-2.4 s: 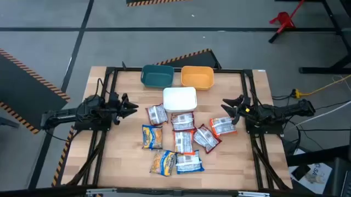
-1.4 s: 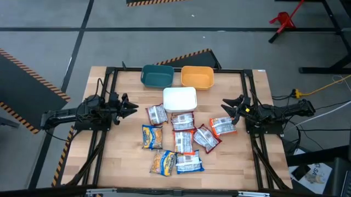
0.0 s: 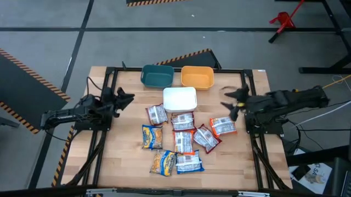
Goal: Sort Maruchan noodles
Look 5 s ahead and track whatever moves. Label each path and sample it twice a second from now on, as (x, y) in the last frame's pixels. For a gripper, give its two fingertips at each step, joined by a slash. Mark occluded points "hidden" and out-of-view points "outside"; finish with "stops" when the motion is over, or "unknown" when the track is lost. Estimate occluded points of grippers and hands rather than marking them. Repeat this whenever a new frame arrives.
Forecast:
orange noodle packet: (223, 126) (224, 126) (224, 126) (225, 126) (212, 115) (195, 102) (184, 100) (179, 101) stops
robot's right gripper: (219, 105)/(223, 97) (207, 129)/(210, 117) (213, 128)/(216, 117) (216, 127)/(217, 122) (209, 124)/(209, 124) (187, 98)/(187, 97) (172, 96)/(172, 96) (172, 96)/(172, 96) (172, 97)/(174, 92) (191, 106)/(195, 99) (187, 142)/(192, 137)

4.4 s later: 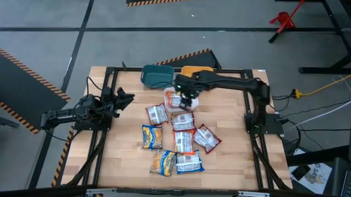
robot's right gripper: (185, 103)/(189, 96) (187, 137)/(192, 132) (187, 149)/(193, 146) (182, 149)/(192, 146) (186, 149)/(189, 148) (187, 150)/(187, 150) (183, 132)/(183, 132) (186, 131)/(188, 130) (182, 151)/(193, 147) (182, 149)/(191, 146) (188, 146)/(189, 146)

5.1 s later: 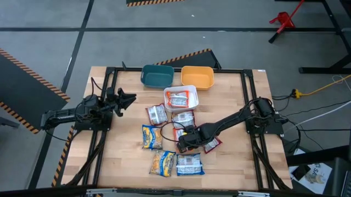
orange noodle packet: (183, 141) (180, 125) (179, 109) (180, 100) (182, 99) stops
robot's left gripper: (136, 95)/(136, 98) (136, 95)/(136, 97) (136, 95)/(136, 97) (136, 92)/(136, 95) (133, 88)/(134, 90) (133, 88)/(134, 90) (133, 88)/(134, 90) (135, 92)/(136, 94) (135, 91)/(136, 93) stops
robot's right gripper: (187, 147)/(188, 147) (183, 138)/(183, 138) (184, 101)/(184, 101) (185, 94)/(185, 93) (189, 97)/(188, 94) (184, 103)/(183, 94) (191, 130)/(194, 121) (184, 132)/(192, 128) (189, 124)/(199, 120) (183, 123)/(191, 120) (184, 122)/(190, 121)

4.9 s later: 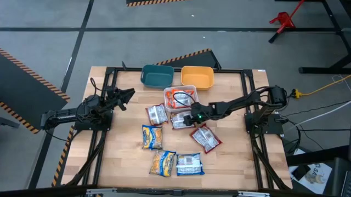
dark red noodle packet: (182, 120) (181, 121) (176, 124) (172, 115) (176, 96) (183, 87) (191, 78) (194, 76) (194, 79) stops
robot's right gripper: (184, 123)/(191, 121) (186, 123)/(187, 123) (182, 127)/(183, 127) (173, 121)/(173, 121) (188, 83)/(188, 83) (202, 71)/(202, 71) (199, 75)/(200, 75) (199, 76)/(201, 76) (200, 75)/(205, 74) (209, 112)/(214, 108) (203, 136)/(213, 130)

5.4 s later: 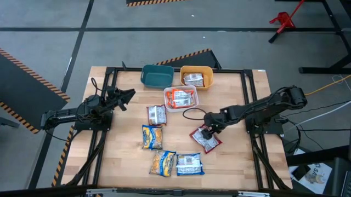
dark red noodle packet: (206, 138) (205, 139) (204, 140) (201, 142) (198, 143) (197, 143) (197, 143) (197, 141) (195, 138) (194, 134) (190, 110)
robot's right gripper: (204, 138)/(213, 132) (204, 138)/(211, 133) (205, 138)/(208, 135) (202, 138)/(205, 136) (199, 137)/(201, 135) (197, 134)/(200, 128) (199, 142)/(201, 133) (199, 141)/(200, 136) (199, 138)/(199, 138) (198, 134)/(198, 134) (194, 108)/(194, 108)

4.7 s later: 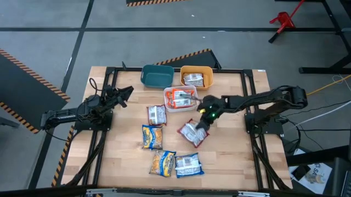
dark red noodle packet: (193, 133) (188, 95) (199, 73) (194, 76) (200, 72) (192, 73) (193, 73) stops
robot's right gripper: (196, 127)/(196, 127) (194, 92)/(194, 92) (205, 75)/(205, 75) (200, 78)/(200, 78) (203, 76)/(203, 76) (197, 75)/(197, 75) (198, 76)/(198, 77) (195, 75)/(198, 79) (200, 66)/(204, 67) (199, 74)/(203, 74) (198, 81)/(201, 80)

